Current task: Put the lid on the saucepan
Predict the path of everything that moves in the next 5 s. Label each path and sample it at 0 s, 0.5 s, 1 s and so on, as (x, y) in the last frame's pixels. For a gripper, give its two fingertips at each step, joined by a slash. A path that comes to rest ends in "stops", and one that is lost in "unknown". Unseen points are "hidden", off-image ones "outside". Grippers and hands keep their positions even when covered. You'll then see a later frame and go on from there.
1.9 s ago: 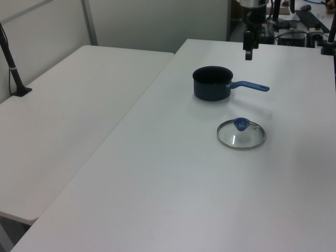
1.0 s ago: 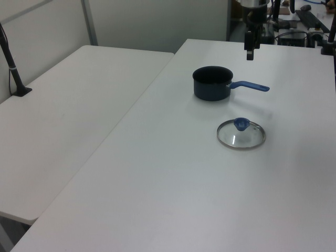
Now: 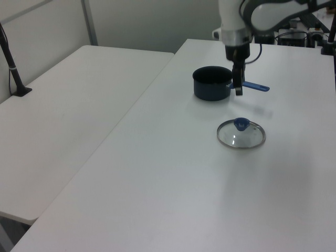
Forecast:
glass lid with blue knob: (241, 133) (241, 133) (241, 133) (241, 133) (242, 134) (242, 133) (242, 124) (243, 107) (241, 86) (238, 70) (233, 67)
gripper: (242, 82)/(240, 95) (242, 105)/(242, 119) (244, 115)/(245, 130) (241, 119)/(242, 134) (240, 123)/(241, 134) (240, 123)/(241, 133) (242, 113)/(242, 123) (243, 97)/(243, 106) (242, 70)/(240, 79) (242, 58)/(237, 66) (238, 58)/(231, 65)

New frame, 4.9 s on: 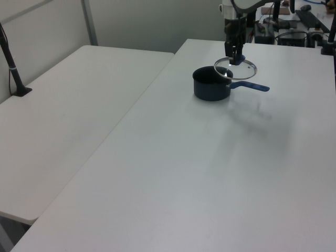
glass lid with blue knob: (235, 68) (227, 67) (221, 65) (217, 65) (216, 67) (215, 69) (214, 69) (214, 69) (213, 71) (214, 74) (214, 75)
gripper: (239, 58)/(233, 65) (232, 58)/(224, 63) (228, 56)/(218, 60) (224, 56)/(214, 60) (223, 59)/(213, 63) (222, 61)/(212, 65) (221, 61)/(211, 65) (221, 62)/(210, 65) (218, 63)/(208, 67) (219, 66)/(208, 70) (218, 66)/(208, 70)

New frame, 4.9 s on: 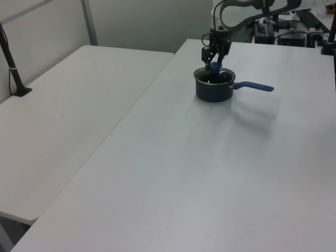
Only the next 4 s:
gripper: (219, 66)/(208, 70) (218, 66)/(209, 70) (218, 65)/(209, 70) (218, 65)/(209, 70) (219, 65)/(210, 71) (222, 65)/(211, 73) (229, 58)/(217, 67) (247, 48)/(237, 57) (255, 45)/(247, 54)

